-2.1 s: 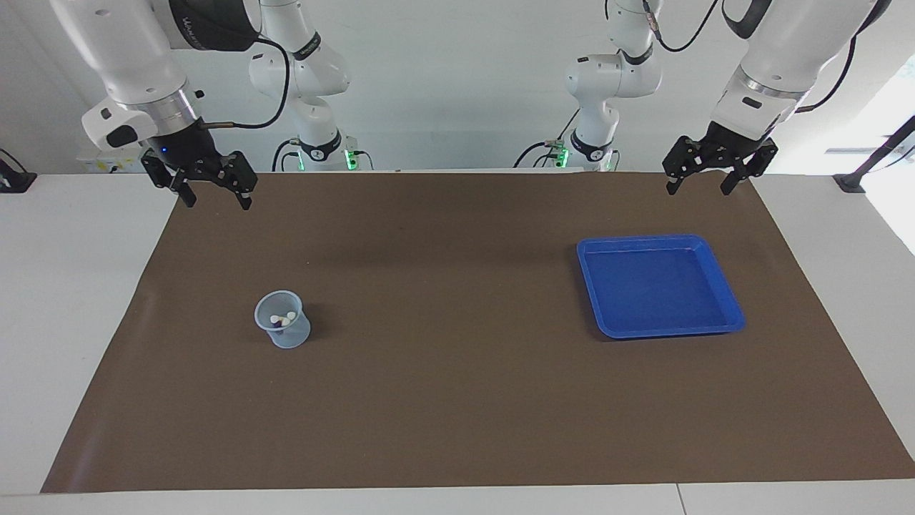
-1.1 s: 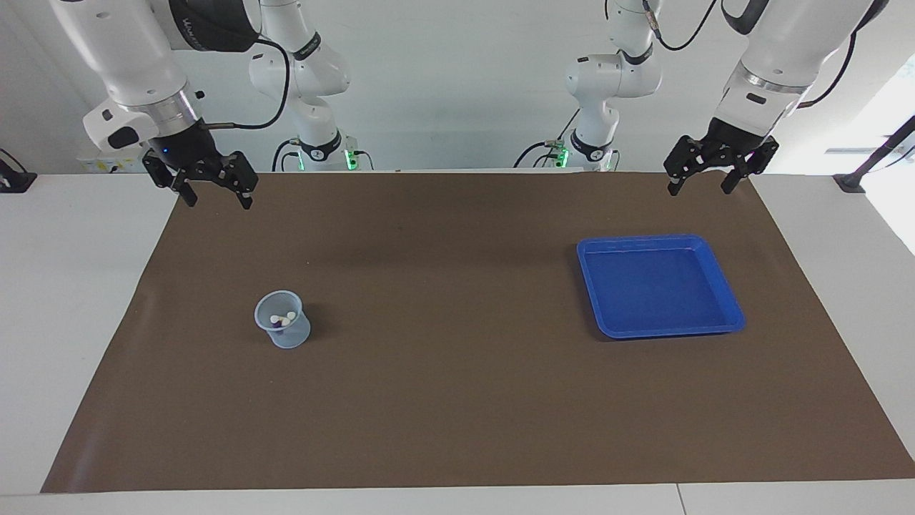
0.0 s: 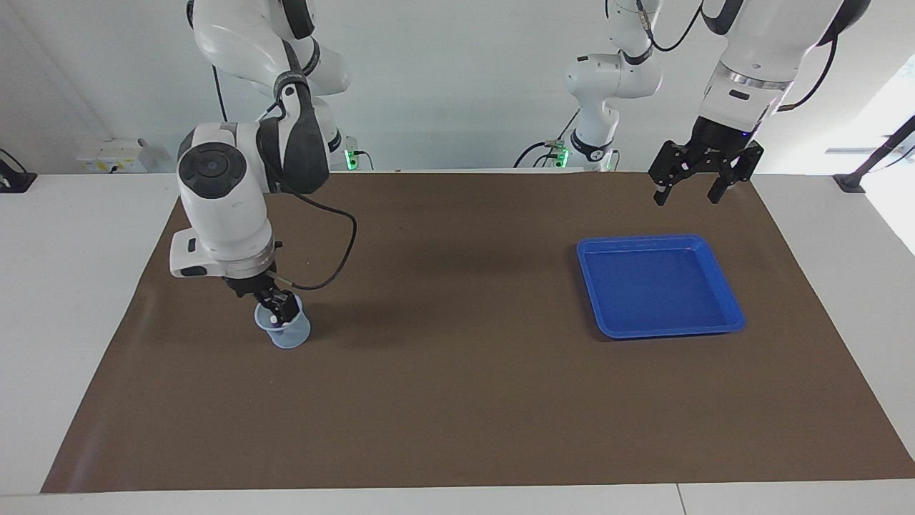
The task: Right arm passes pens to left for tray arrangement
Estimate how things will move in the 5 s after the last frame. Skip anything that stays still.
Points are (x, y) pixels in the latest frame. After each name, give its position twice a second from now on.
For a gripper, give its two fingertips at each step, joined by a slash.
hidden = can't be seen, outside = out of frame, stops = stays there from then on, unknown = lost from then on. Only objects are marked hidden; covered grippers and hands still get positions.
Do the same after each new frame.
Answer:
purple pen: (282, 328) (282, 328) (282, 328) (281, 327) (279, 326) (273, 322) (281, 292) (325, 251) (398, 231) (486, 196) (521, 177)
robot's left gripper: (663, 202)/(713, 199) (663, 202)/(713, 199) (661, 198)/(711, 195) (658, 192)/(707, 188) (656, 188)/(705, 185) (652, 187)/(701, 184) (647, 183)/(696, 180) (626, 178)/(669, 175) (592, 170)/(605, 154) (542, 180)/(534, 150) (531, 200)/(523, 165)
robot's right gripper: (244, 294)/(282, 320) (264, 309)/(294, 328) (262, 306)/(291, 324) (257, 308)/(284, 326) (267, 316)/(274, 321) (261, 318)/(268, 322) (255, 269)/(261, 273) (310, 227)/(316, 230) (402, 203)/(407, 205) (483, 169)/(488, 171) (502, 157)/(507, 159)

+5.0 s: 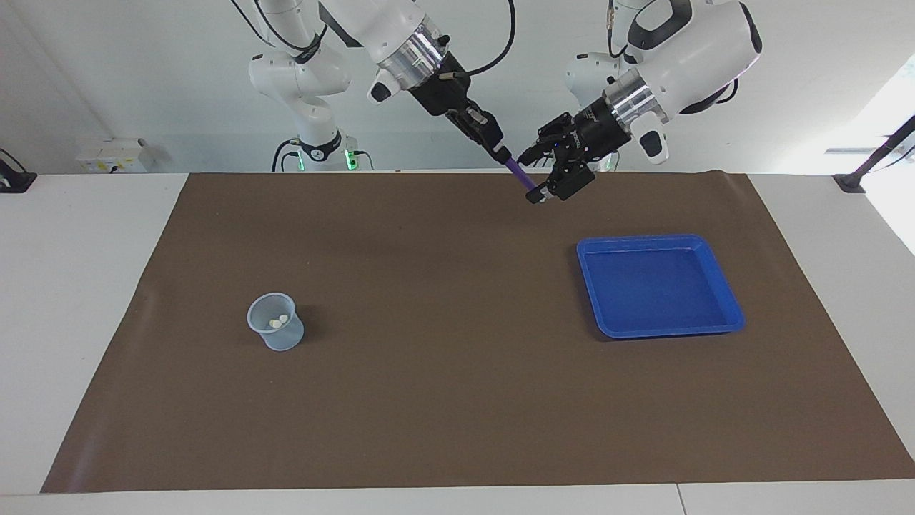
purple pen: (522, 176) (523, 177) (523, 177) (524, 177) (526, 176) (531, 176) (556, 184) (620, 213) (655, 253) (647, 278) (629, 287)
robot's left gripper: (532, 200)/(524, 166) (530, 197)/(523, 164) (525, 194)/(520, 167) (522, 189)/(518, 171) (522, 186)/(521, 179) (522, 185)/(521, 179) (550, 194)/(550, 189) (625, 218)/(630, 216) (655, 271)/(662, 270) (630, 290)/(637, 289) (625, 294)/(632, 294)
robot's right gripper: (502, 157)/(507, 159) (502, 158)/(507, 160) (503, 158)/(507, 160) (503, 158)/(507, 160) (505, 155)/(510, 157) (495, 160)/(504, 165) (421, 179)/(450, 196) (332, 195)/(366, 218) (281, 232)/(321, 255) (252, 270)/(290, 296) (264, 296)/(292, 314)

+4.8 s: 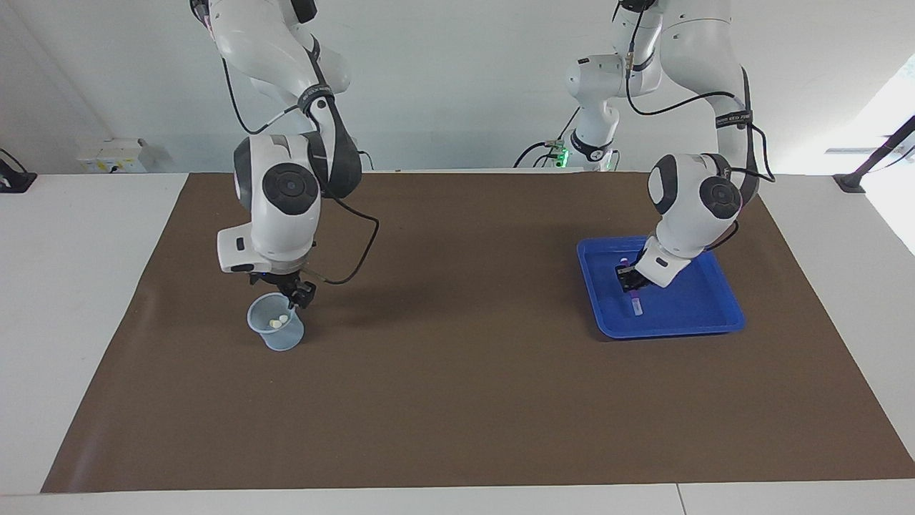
green pen: (283, 326) (283, 326) (283, 326) (283, 326) (284, 327) (284, 326) (295, 285) (334, 251) (424, 228) (489, 209) (525, 190)
robot's left gripper: (627, 293)/(634, 292) (624, 295)/(633, 294) (615, 294)/(650, 291) (633, 278)/(673, 274) (641, 244)/(683, 239) (632, 213)/(672, 206) (627, 204)/(663, 197) (622, 201)/(657, 193) (601, 193)/(618, 172) (573, 178)/(564, 145) (556, 172)/(532, 138)
robot's right gripper: (260, 288)/(292, 308) (270, 304)/(297, 319) (274, 311)/(299, 325) (273, 314)/(298, 328) (281, 320)/(288, 324) (276, 317)/(283, 321) (274, 271)/(282, 275) (329, 236)/(335, 239) (401, 220)/(403, 225) (475, 192)/(476, 197) (497, 178)/(499, 183)

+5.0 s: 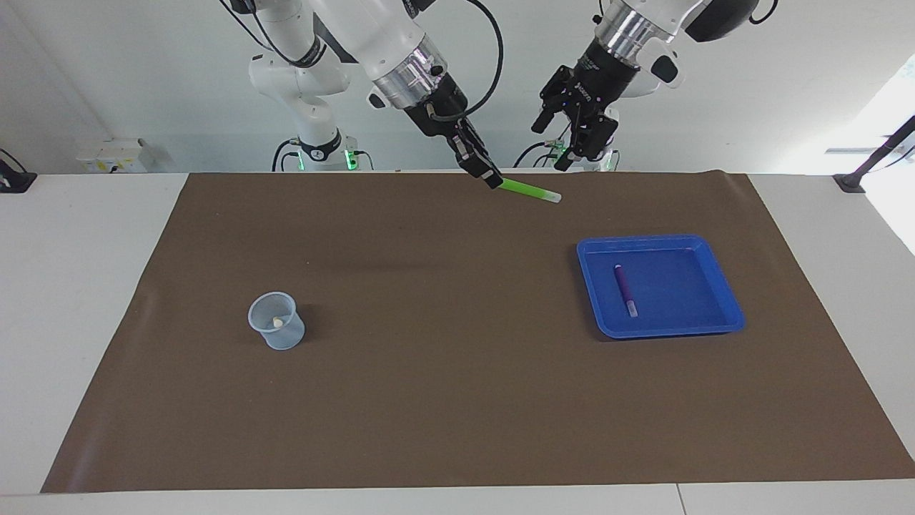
green pen: (526, 189) (528, 189) (528, 189) (528, 189) (528, 190) (529, 193) (530, 194) (578, 212) (624, 234) (663, 266) (668, 281)
robot's left gripper: (554, 173)/(530, 139) (552, 204)/(524, 172) (554, 214)/(524, 184) (547, 214)/(525, 191) (542, 210)/(527, 195) (536, 206)/(530, 200) (543, 208)/(537, 202) (600, 228)/(595, 222) (645, 256)/(646, 251) (670, 277)/(675, 275) (662, 292)/(669, 291)
robot's right gripper: (498, 178)/(499, 183) (498, 178)/(499, 183) (498, 178)/(500, 183) (498, 178)/(500, 183) (498, 178)/(500, 184) (499, 180)/(500, 186) (479, 180)/(487, 197) (383, 198)/(411, 222) (293, 238)/(340, 252) (251, 281)/(302, 282) (247, 313)/(294, 307)

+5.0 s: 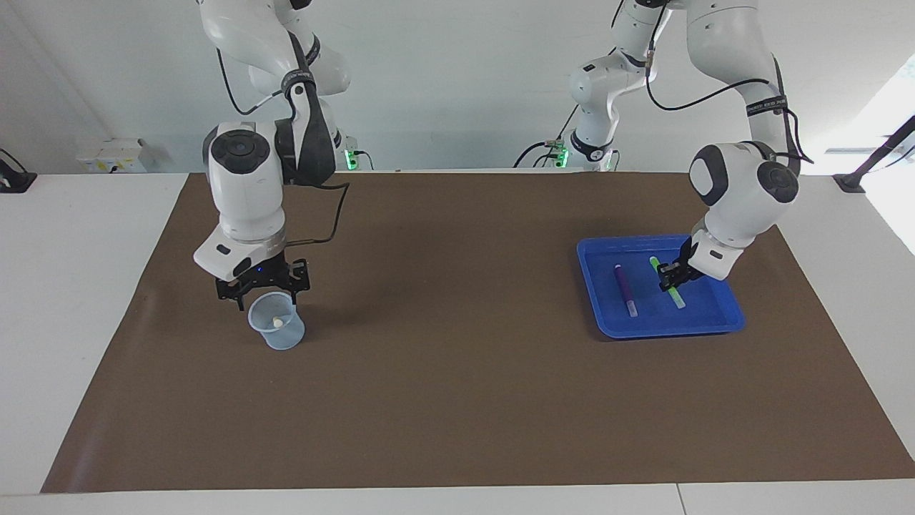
yellow pen: (279, 326) (279, 326) (279, 326) (278, 326) (282, 318) (313, 283) (410, 253) (463, 237) (517, 209) (527, 205) (528, 205)
robot's left gripper: (662, 292)/(668, 291) (660, 293)/(667, 291) (656, 292)/(688, 287) (665, 293)/(700, 287) (654, 259)/(694, 255) (638, 218)/(667, 204) (599, 215)/(604, 184) (572, 216)/(553, 178) (536, 224)/(517, 189) (536, 232)/(518, 196) (532, 227)/(519, 199)
robot's right gripper: (247, 314)/(295, 308) (267, 326)/(296, 321) (268, 331)/(288, 328) (272, 331)/(280, 330) (255, 315)/(265, 313) (294, 285)/(303, 285) (390, 260)/(396, 263) (463, 229)/(467, 233) (495, 209)/(500, 214) stops

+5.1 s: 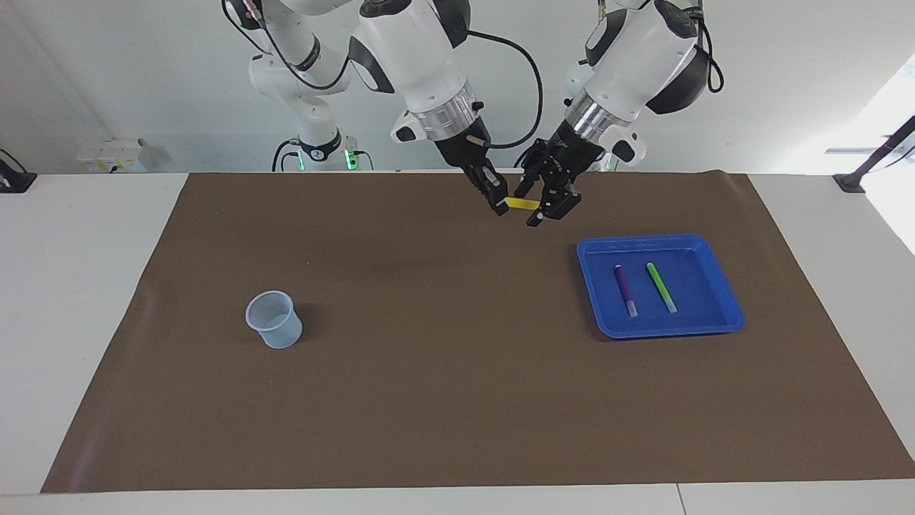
yellow pen: (528, 205) (529, 205) (529, 205) (530, 205) (596, 221) (695, 234) (722, 264) (707, 289) (699, 289) (691, 292) (691, 292)
robot's left gripper: (532, 226)/(519, 199) (527, 219)/(520, 204) (527, 216)/(523, 210) (527, 217)/(524, 210) (585, 229)/(584, 223) (691, 241)/(693, 237) (720, 279)/(726, 277) (703, 292)/(710, 291) (695, 291)/(702, 290) (686, 291)/(715, 287) (690, 294)/(730, 290)
robot's right gripper: (499, 208)/(504, 212) (499, 208)/(504, 212) (500, 207)/(504, 211) (482, 208)/(498, 222) (382, 233)/(418, 249) (275, 242)/(320, 250) (187, 236)/(238, 242) (178, 199)/(230, 205) (194, 199)/(247, 203) stops

